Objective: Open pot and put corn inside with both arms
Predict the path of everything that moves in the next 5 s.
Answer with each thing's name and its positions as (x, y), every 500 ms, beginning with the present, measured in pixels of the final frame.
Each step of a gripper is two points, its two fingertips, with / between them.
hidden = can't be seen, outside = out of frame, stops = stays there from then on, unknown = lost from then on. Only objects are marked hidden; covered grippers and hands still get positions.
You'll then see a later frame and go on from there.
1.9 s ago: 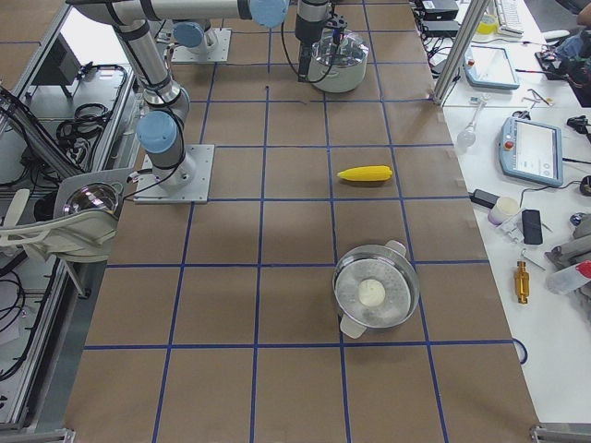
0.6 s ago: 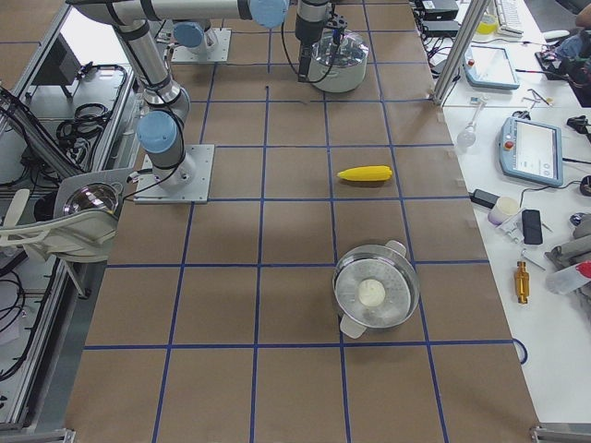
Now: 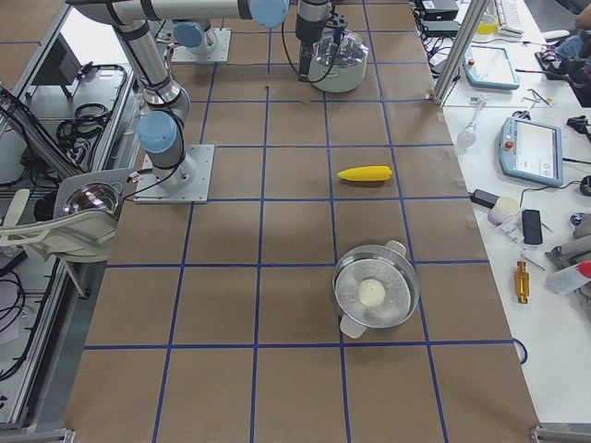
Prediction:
yellow corn cob: (366, 174) (366, 174) (366, 174) (366, 174) (366, 174) (366, 174) (366, 174) (366, 174) (366, 174) (366, 174) (366, 157)
glass pot lid: (338, 46) (338, 46) (338, 46) (338, 46) (338, 46) (338, 46) (338, 46) (338, 46) (338, 40) (339, 16) (340, 0)
right gripper: (303, 81)/(304, 74) (303, 81)/(304, 73) (304, 80)/(305, 73) (304, 81)/(305, 74) (313, 91)/(314, 83) (332, 111)/(333, 103) (348, 131)/(348, 122) (361, 151)/(362, 142) (369, 173)/(368, 163) (368, 177)/(367, 168) (367, 164)/(366, 154)
left gripper: outside outside outside outside (347, 20)/(347, 15) (345, 29)/(345, 24) (344, 35)/(344, 30) (344, 41)/(344, 35) (343, 41)/(343, 36) outside outside

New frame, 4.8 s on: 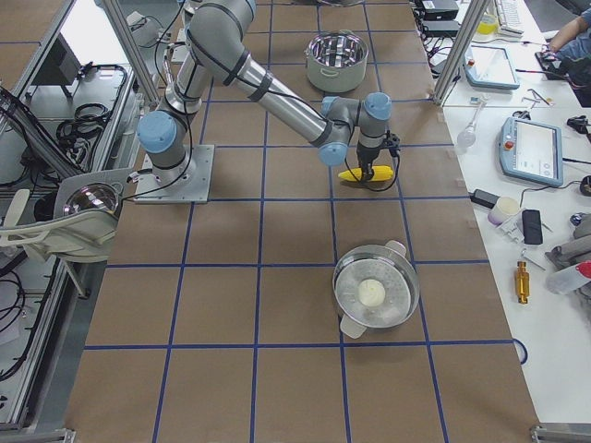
yellow corn cob: (366, 174) (368, 126) (370, 78) (359, 59) (344, 47) (338, 46) (338, 54) (338, 61) stops
glass pot lid: (340, 0) hidden hidden hidden (332, 25) stops
right gripper: (367, 180)/(366, 171) (367, 132)/(366, 123) (367, 85)/(367, 76) (356, 65)/(355, 57) (341, 54)/(341, 46) (338, 48)/(338, 41) (342, 46)/(342, 39) (345, 46)/(345, 39) (337, 58)/(337, 51) (329, 71)/(329, 63) (321, 83)/(321, 74)

